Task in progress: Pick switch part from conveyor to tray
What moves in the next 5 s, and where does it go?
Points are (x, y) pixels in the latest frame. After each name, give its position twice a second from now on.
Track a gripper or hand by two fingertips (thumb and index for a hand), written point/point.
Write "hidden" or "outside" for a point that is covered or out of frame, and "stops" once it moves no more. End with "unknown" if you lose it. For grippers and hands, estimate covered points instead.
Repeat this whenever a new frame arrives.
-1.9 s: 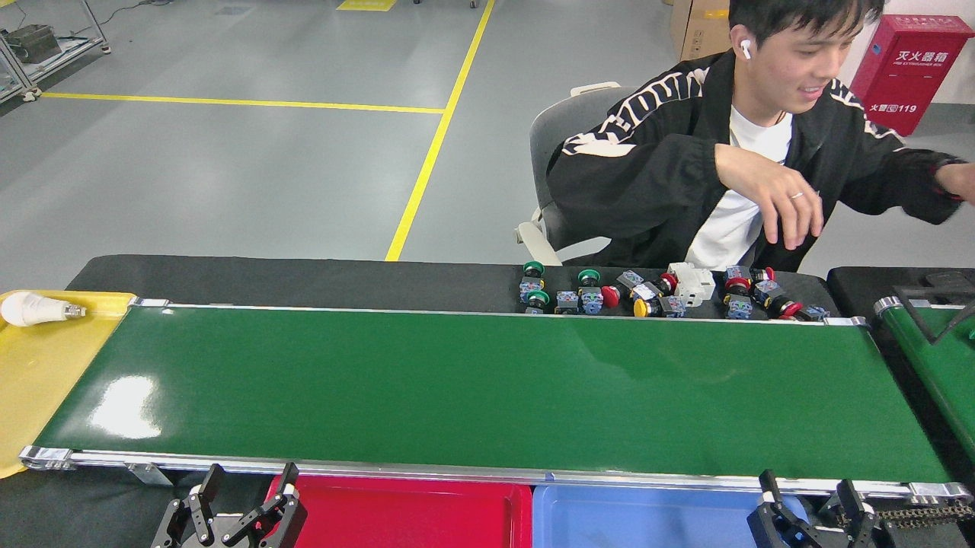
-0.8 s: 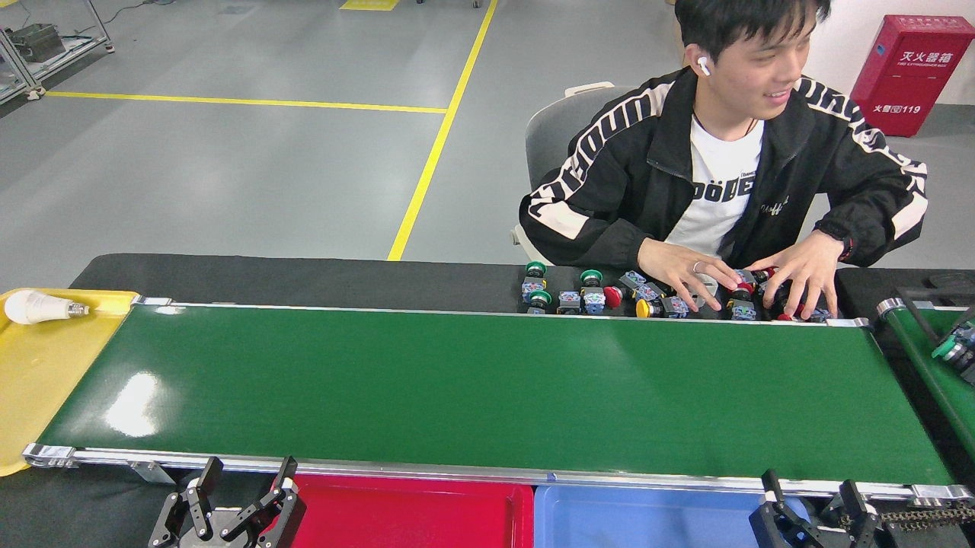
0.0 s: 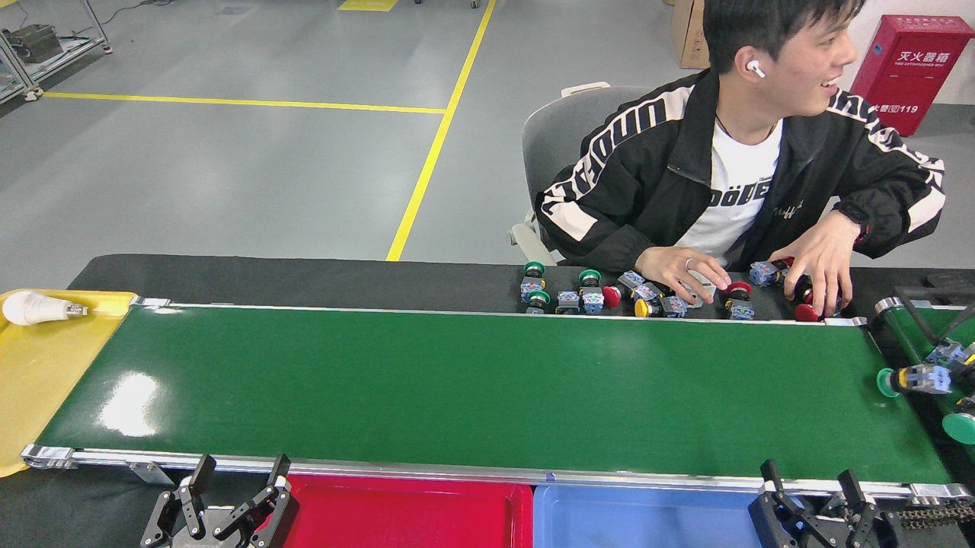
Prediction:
green push-button switch: (914, 381) (851, 420) (815, 418) (764, 411) (638, 403) hidden hidden hidden hidden hidden hidden
green push-button switch: (964, 417) (891, 409) (856, 407) (816, 406) (776, 405) (745, 406) (712, 405) (669, 401) (641, 400) (603, 396) (562, 387)
yellow push-button switch: (957, 362) (907, 386) (876, 389) (838, 388) (799, 387) (769, 387) (737, 387) (693, 384) (667, 385) (627, 381) (584, 371)
white circuit breaker with red levers: hidden (956, 365) (945, 368) (886, 373) (829, 374) (798, 375) (767, 375) (722, 370) (696, 371) (659, 363) (624, 354)
red push-button switch: (818, 311) (819, 297) (825, 274) (913, 315) (959, 342) (953, 346) (947, 353) (921, 391) (880, 422) (842, 420) (807, 419)
red push-button switch: hidden hidden hidden hidden hidden hidden (967, 372) (956, 376) (916, 401) (877, 401) (844, 399)
red push-button switch: (771, 272) (779, 267) (789, 245) hidden hidden hidden hidden (916, 350) (875, 346) (841, 350) (810, 349)
red push-button switch: hidden hidden hidden hidden hidden hidden hidden hidden (970, 370) (936, 370) (843, 374)
yellow push-button switch: (660, 307) (659, 307) (658, 306) (656, 306) (655, 306) (654, 304) (639, 303) (768, 263) hidden (969, 370) (954, 380)
red push-button switch: (644, 285) (644, 285) (643, 285) (641, 285) (642, 285) (641, 285) (636, 283) (607, 285) stops
red push-button switch: (587, 301) (586, 301) (585, 301) (583, 300) (582, 300) (585, 301) (586, 301) (562, 301) stops
human hand on the left: (705, 269)/(728, 288) (703, 270)/(726, 288) (702, 271)/(723, 289) (699, 271)/(719, 288) (682, 257)/(697, 270) (662, 242)/(672, 252) (650, 236)/(657, 246) (642, 232)/(648, 242) (659, 239)/(659, 252) (658, 239)/(660, 254) (654, 233)/(657, 246)
human hand on the right: (771, 259)/(788, 295) (769, 253)/(780, 284) (775, 236)/(787, 263) (889, 288)/(901, 299) (815, 277)/(829, 289) (682, 265)/(695, 289) (647, 282)/(650, 315) (762, 241)/(793, 260) outside (731, 256)/(736, 279) (680, 289)/(699, 311)
robot's right gripper: (845, 475)/(773, 465) (845, 476)/(773, 465) (865, 429)/(794, 414) (753, 407)/(731, 405) (715, 384)/(713, 384) (506, 473)/(450, 511) (605, 397)/(544, 409) (792, 449)/(721, 447) (689, 399)/(625, 397) (641, 390)/(581, 392) (576, 375)/(558, 377)

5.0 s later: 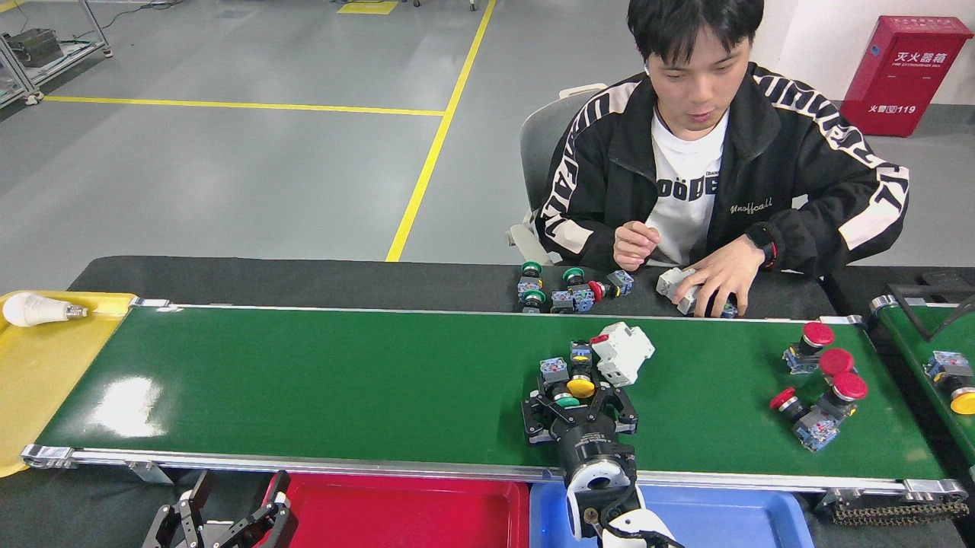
green push-button switch: (559, 387) (538, 418) (436, 545) hidden hidden hidden hidden hidden hidden hidden hidden
yellow push-button switch: (580, 370) (559, 395) (460, 519) hidden hidden hidden hidden hidden hidden hidden hidden
white circuit breaker with red levers: (622, 353) (607, 364) (571, 362) (535, 361) (489, 361) (448, 361) (416, 359) (387, 361) (322, 452) (328, 468) (488, 478)
white circuit breaker: (682, 289) (706, 280) (724, 277) hidden (824, 257) (837, 332) (818, 380) (785, 382) (761, 390) (737, 393) (689, 388)
red push-button switch: (804, 419) (767, 419) (729, 418) (691, 415) (642, 410) (598, 406) (561, 402) (541, 399) (501, 500) (441, 537) hidden
red push-button switch: (841, 399) (802, 397) (765, 395) (724, 393) (674, 387) (632, 377) (597, 362) (558, 366) (532, 375) (506, 377) (459, 379)
red push-button switch: (807, 349) (773, 347) (740, 346) (703, 343) (656, 339) (613, 335) (575, 332) (532, 315) (508, 313) (521, 302) (519, 290)
red push-button switch: (835, 374) (773, 381) (740, 380) (703, 377) (656, 372) (613, 367) (575, 359) (543, 356) (519, 358) (495, 359) (449, 361)
yellow push-button switch: (952, 381) (846, 384) (813, 386) (775, 382) (725, 375) (682, 370) (645, 370) (613, 370) (587, 374) (561, 376) (515, 375)
red push-button switch: (728, 300) (738, 288) (755, 283) (797, 290) (813, 345) (792, 376) (753, 373) (722, 374) (699, 381) (673, 383) (626, 380)
green push-button switch: (579, 289) (580, 289) (634, 288) (731, 299) (730, 285) (721, 305) (712, 351) (684, 356) (660, 360) (635, 363) (590, 360)
red push-button switch: (611, 285) (612, 285) (643, 283) hidden hidden (798, 324) (775, 327) (745, 327) (726, 333) (703, 336) (657, 332)
red push-button switch: (567, 301) (568, 302) (595, 306) (586, 306) (572, 305) (565, 304) (563, 303) (562, 303) (595, 298) (661, 294) (717, 272)
green push-button switch: (529, 282) (527, 282) (523, 280) (517, 279) (502, 280) (495, 280) (492, 280) (500, 281) (512, 276) (542, 286) (538, 293)
green push-button switch: (532, 304) (530, 304) (529, 304) (524, 303) (510, 303) (503, 303) (500, 303) (504, 304) (524, 304) (539, 304) (525, 304)
human hand on the left: (654, 233)/(657, 245) (617, 275)/(578, 298) (684, 273)/(663, 304) (797, 289)/(786, 317) (768, 269)/(775, 289) (730, 285)/(750, 302) (614, 254)/(613, 272) (542, 270)/(527, 286) (524, 273)/(505, 284) (539, 283)/(527, 302) (537, 288)/(513, 306)
human hand on the right: (675, 292)/(696, 314) (691, 277)/(712, 298) (723, 272)/(743, 292) (758, 243)/(775, 264) (796, 236)/(816, 255) (807, 304)/(849, 326) (742, 268)/(760, 281) (566, 273)/(571, 287) (571, 289)/(583, 296) (637, 289)/(650, 291) (692, 265)/(707, 270)
robot's left gripper: (217, 473)/(286, 476) (207, 476)/(277, 478) (208, 477)/(278, 479) (206, 479)/(277, 480) (284, 442)/(350, 457) (404, 370)/(460, 396) (414, 349)/(453, 365) (401, 350)/(404, 351) (325, 444)/(329, 445) (313, 462)/(318, 463) (506, 464)/(512, 472)
robot's right gripper: (573, 375)/(556, 377) (549, 415)/(529, 422) (486, 501)/outside (729, 397)/(661, 399) (786, 459)/(725, 467) (633, 404)/(573, 413) (588, 388)/(547, 395) (533, 388)/(530, 389) (514, 487)/(501, 499) (512, 479)/(459, 526) (808, 410)/(742, 412)

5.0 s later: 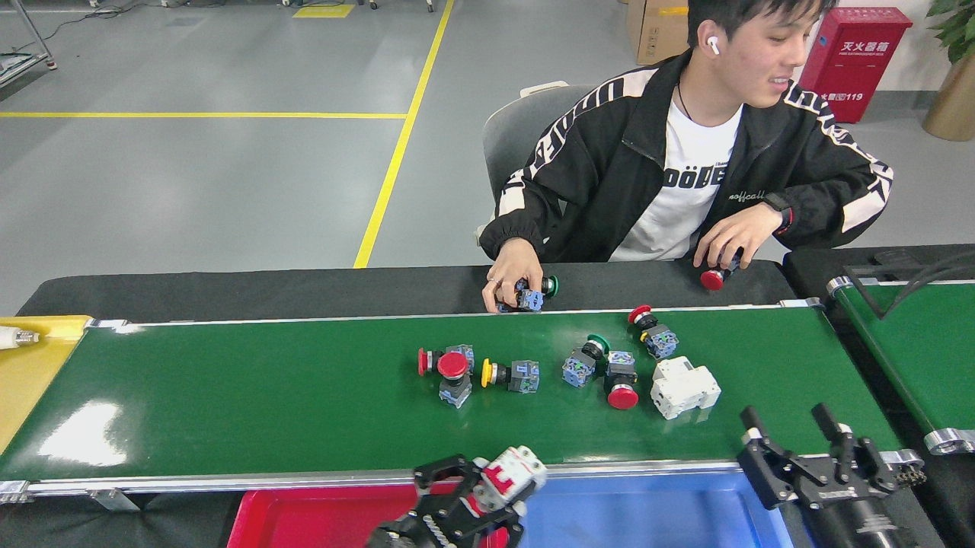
white circuit breaker with red levers: (507, 479) (595, 537) (622, 545) stops
white circuit breaker: (684, 387) (645, 387) (647, 395) (619, 393) (622, 414) (691, 490) (719, 534) (719, 545) hidden (727, 545) (723, 545)
red push-button switch: hidden (393, 546) (427, 542) stops
red push-button switch: (454, 379) (415, 380) (417, 376) (387, 373) (351, 374) (308, 375) (308, 440) (409, 516) (430, 497) stops
red push-button switch: (518, 289) (566, 265) (723, 319) (783, 366) (733, 379) (691, 376) (661, 376) (634, 377) (603, 376) (570, 374) (532, 372)
red push-button switch: (445, 361) (407, 364) (411, 356) (384, 354) (356, 352) (334, 347) (319, 346) (300, 345) (273, 344) (245, 340) (210, 339)
yellow push-button switch: (510, 374) (473, 376) (474, 374) (445, 372) (411, 371) (373, 370) (345, 370) (321, 368) (292, 366) (263, 360) (233, 355)
red push-button switch: (622, 379) (583, 380) (585, 385) (554, 385) (517, 383) (475, 382) (445, 382) (420, 382) (389, 379) (358, 377) (321, 376)
green push-button switch: (585, 359) (548, 361) (551, 364) (522, 362) (487, 361) (447, 361) (418, 361) (393, 361) (363, 359) (332, 352) (297, 344)
red push-button switch: (652, 332) (616, 332) (623, 338) (595, 337) (561, 336) (522, 335) (494, 335) (469, 335) (442, 334) (412, 332) (379, 332)
red push-button switch: (721, 269) (735, 360) (743, 390) (714, 390) (677, 387) (634, 385) (604, 385) (577, 386) (545, 385) (512, 383) (474, 381)
green push-button switch: (536, 294) (574, 279) (708, 314) (812, 374) (799, 391) (755, 387) (725, 388) (698, 390) (667, 390) (633, 387) (610, 383)
green push-button switch: (523, 304) (579, 294) (701, 367) (667, 374) (630, 372) (587, 371) (557, 372) (531, 371) (501, 370) (468, 369) (431, 367)
human hand on the left: (536, 288)/(510, 306) (575, 260)/(561, 286) (711, 316)/(698, 349) (810, 333)/(796, 367) (811, 279)/(813, 310) (773, 223)/(784, 244) (852, 237)/(877, 255) (918, 263)/(950, 284) (913, 261)/(934, 282) (914, 262)/(931, 284) (901, 257)/(918, 281)
human hand on the right: (696, 262)/(711, 268) (716, 321)/(737, 327) (787, 257)/(805, 257) (799, 247)/(818, 245) (804, 238)/(823, 235) (838, 237)/(861, 232) (911, 249)/(934, 255) (949, 256)/(972, 275) (942, 256)/(961, 278) (936, 256)/(952, 279) (920, 253)/(939, 275)
robot's left gripper: (525, 472)/(533, 482) (541, 469)/(589, 536) (228, 466)/(297, 474) (232, 443)/(302, 442) (295, 396)/(356, 397) (314, 368)/(317, 368) (309, 395)/(311, 395) (409, 487)/(464, 532) (252, 438)/(321, 447) (262, 372)/(324, 374) (229, 352)/(265, 350)
robot's right gripper: (823, 410)/(757, 412) (826, 413)/(761, 415) (726, 416)/(662, 420) (657, 397)/(595, 403) (588, 376)/(574, 379) (682, 460)/(662, 472) (761, 505)/(710, 541) (810, 413)/(743, 413) (729, 426)/(662, 426) (652, 392)/(619, 394) (617, 386)/(609, 387)

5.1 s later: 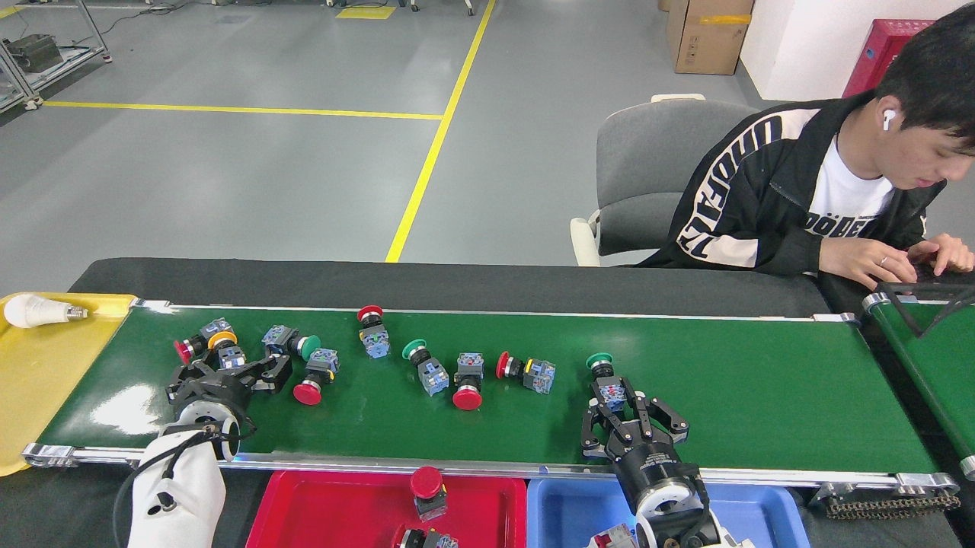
red push-button switch: (425, 540) (425, 540) hidden hidden (411, 546) (411, 546) (409, 546) (411, 546) (412, 546) (409, 546) (398, 546)
red push-button switch: (428, 493) (428, 493) (426, 493) (425, 492) (425, 492) (425, 492) (424, 492) (427, 492) (428, 492) (427, 494) (401, 501)
red push-button switch: (526, 371) (494, 371) (465, 371) (434, 370) (405, 368) (373, 367) (336, 365) (308, 364) (281, 362) (248, 362) (178, 381)
red push-button switch: (204, 339) (177, 339) (152, 336) (123, 335) (95, 341) (68, 333) (67, 333) (72, 332) (74, 330) (71, 330) (53, 339)
yellow push-button switch: (229, 355) (281, 375) (424, 463) (456, 513) (477, 513) (477, 513) (474, 513) (477, 513) (479, 515) (477, 515) (454, 516)
red push-button switch: (315, 376) (297, 379) (298, 386) (266, 385) (239, 384) (208, 382) (188, 382) (311, 445) (384, 504) (361, 512) (335, 523)
green push-button switch: (291, 342) (281, 341) (277, 344) (246, 344) (220, 341) (191, 339) (157, 339) (132, 335) (107, 337) (82, 351) (35, 378)
red push-button switch: (373, 332) (343, 330) (318, 329) (289, 329) (265, 326) (235, 326) (201, 326) (176, 323) (152, 319) (123, 323) (64, 352)
red push-button switch: (468, 381) (434, 380) (406, 379) (374, 379) (345, 377) (314, 376) (277, 374) (248, 371) (221, 370) (188, 370) (116, 392)
green push-button switch: (606, 382) (536, 448) (489, 514) (499, 518) (504, 518) (504, 518) (501, 518) (504, 518) (506, 519) (505, 519) (480, 520)
green push-button switch: (425, 367) (393, 366) (365, 365) (335, 364) (307, 362) (276, 361) (242, 359) (213, 359) (185, 357) (152, 356) (79, 382)
human hand on the left: (899, 256)/(916, 280) (904, 257)/(922, 282) (915, 262)/(932, 286) (917, 262)/(935, 286) (920, 262)/(929, 288) (920, 262)/(934, 286) (920, 259)/(937, 284) (923, 262)/(941, 289) (924, 264)/(943, 290) (924, 264)/(942, 290) (875, 248)/(893, 270)
human hand on the right: (917, 253)/(937, 274) (924, 254)/(942, 275) (934, 257)/(952, 278) (932, 256)/(949, 277) (932, 257)/(951, 279) (929, 256)/(946, 279) (925, 254)/(939, 280) (935, 256)/(954, 279) (935, 259)/(953, 284) (931, 259)/(948, 285) (886, 238)/(902, 261)
robot's left gripper: (232, 351)/(250, 350) (249, 351)/(251, 351) (463, 470)/(471, 477) (406, 451)/(462, 494) (185, 427)/(256, 426) (172, 378)/(236, 374) (190, 360)/(196, 359) (342, 421)/(355, 428) (370, 463)/(421, 512) (197, 463)/(266, 472) (168, 410)/(234, 405)
robot's right gripper: (615, 386)/(607, 387) (536, 472)/(477, 512) (597, 422)/(535, 444) (866, 421)/(791, 412) (828, 466)/(754, 461) (828, 474)/(753, 469) (823, 475)/(749, 470) (823, 475)/(749, 470) (823, 480)/(749, 475) (823, 482)/(749, 477) (843, 481)/(768, 474)

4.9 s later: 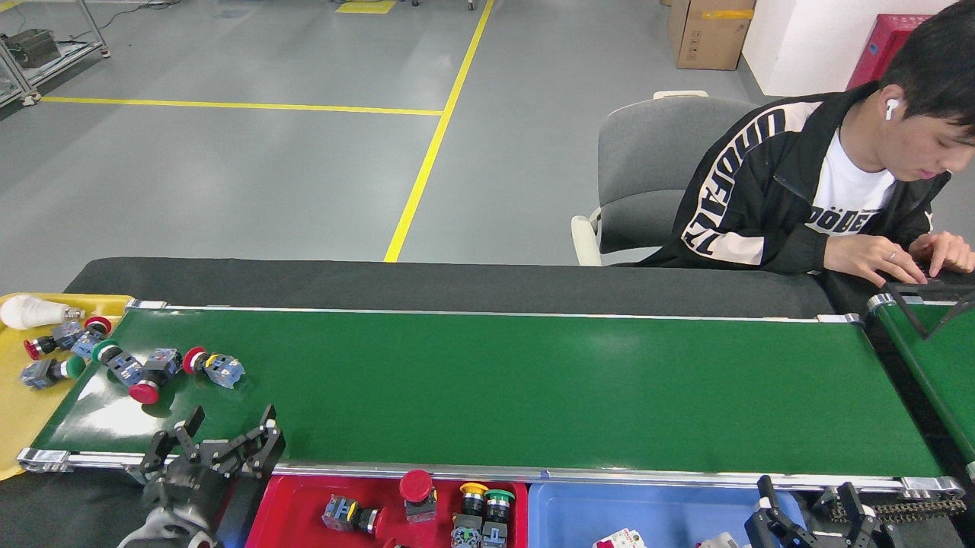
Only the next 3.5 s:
white circuit breaker with red levers: (620, 543) (573, 535) (573, 534) (604, 539) (648, 546) stops
white circuit breaker: (722, 545) (684, 531) (680, 529) (702, 537) hidden hidden hidden hidden
red push-button switch: (398, 546) hidden hidden hidden (429, 546) stops
red push-button switch: (417, 496) (371, 509) (370, 510) (400, 502) (445, 490) stops
red push-button switch: (213, 367) (99, 404) (80, 403) (219, 417) (391, 493) (398, 519) stops
red push-button switch: (53, 339) hidden hidden (20, 347) (104, 312) (105, 311) (100, 314) (97, 314)
yellow push-button switch: (469, 515) (426, 520) (424, 520) (453, 517) (495, 513) stops
red push-button switch: (352, 516) (305, 537) (304, 538) (333, 525) (377, 501) stops
green push-button switch: (53, 370) (5, 393) hidden hidden (36, 384) (38, 382) (32, 387) (32, 387)
red push-button switch: (91, 338) (14, 379) (10, 382) (56, 357) (143, 312) (145, 311) (138, 314) (136, 315)
red push-button switch: (155, 376) (36, 417) (5, 412) (20, 398) (95, 359) (98, 357) (91, 361) (90, 362)
green push-button switch: (495, 519) (453, 521) (452, 520) (480, 519) (523, 519) stops
green push-button switch: (119, 362) (12, 414) hidden (19, 367) (97, 335) (98, 334) (91, 337) (90, 338)
human hand on the left: (906, 257)/(925, 282) (814, 230)/(831, 248) (806, 227)/(822, 245) (868, 245)/(885, 265) (961, 269)/(972, 300) (946, 262)/(960, 293) (856, 233)/(874, 256) (689, 236)/(698, 256)
human hand on the right: (917, 250)/(932, 274) (824, 215)/(839, 237) (812, 210)/(825, 234) (856, 221)/(873, 245) outside outside (907, 237)/(918, 258) (731, 251)/(740, 251)
robot's left gripper: (202, 401)/(266, 398) (49, 420)/(117, 403) (67, 397)/(72, 395) (251, 407)/(259, 409) (392, 471)/(412, 496) (317, 470)/(366, 512) (237, 456)/(303, 463) (271, 438)/(338, 443)
robot's right gripper: (844, 488)/(769, 482) (814, 454)/(742, 454) (812, 454)/(740, 455) (847, 464)/(773, 460) (882, 481)/(806, 470) (849, 454)/(777, 445) (807, 467)/(737, 469) (885, 509)/(807, 500)

